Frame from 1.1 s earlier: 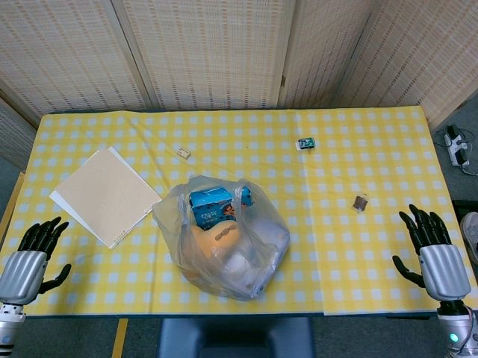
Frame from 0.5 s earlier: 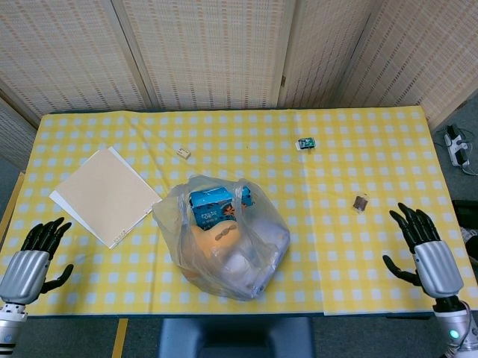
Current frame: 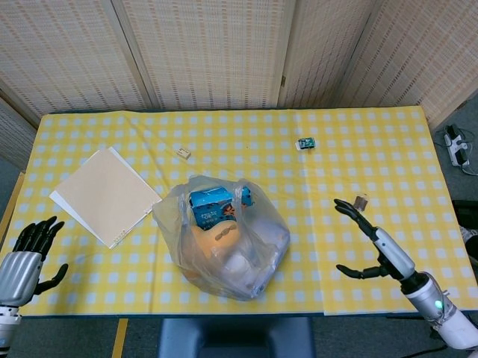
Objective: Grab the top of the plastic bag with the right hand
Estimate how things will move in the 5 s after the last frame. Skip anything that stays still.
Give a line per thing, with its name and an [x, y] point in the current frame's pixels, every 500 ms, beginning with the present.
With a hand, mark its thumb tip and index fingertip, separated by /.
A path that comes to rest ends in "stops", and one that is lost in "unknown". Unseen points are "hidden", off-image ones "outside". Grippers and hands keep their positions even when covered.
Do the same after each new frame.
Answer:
left robot hand: [66, 265]/[63, 222] [63, 265]/[61, 222] [61, 264]/[56, 222] [58, 264]/[53, 221] [57, 263]/[52, 221] [56, 264]/[51, 221] [56, 264]/[50, 221] [55, 265]/[49, 222] [53, 264]/[46, 222] [49, 264]/[41, 222] [44, 266]/[35, 222]
right robot hand: [337, 266]/[336, 207] [302, 265]/[276, 209] [282, 254]/[250, 205] [268, 249]/[233, 205] [254, 251]/[216, 207] [239, 257]/[199, 210] [221, 254]/[182, 209] [206, 249]/[166, 205] [193, 247]/[151, 204] [180, 243]/[136, 200] [167, 242]/[119, 197]

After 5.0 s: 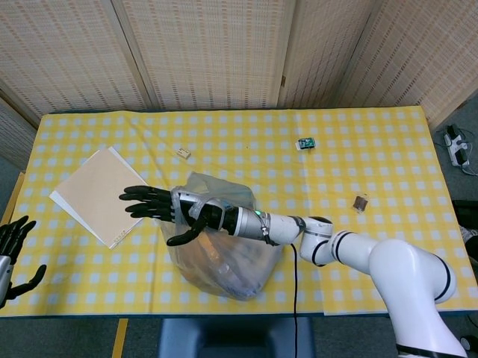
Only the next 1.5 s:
translucent plastic bag of groceries: [222, 237] [214, 226] [214, 212] [222, 209]
right robot hand: [167, 242]/[119, 197] [178, 212]/[143, 188] [192, 186]/[170, 175] [187, 184]/[159, 170]

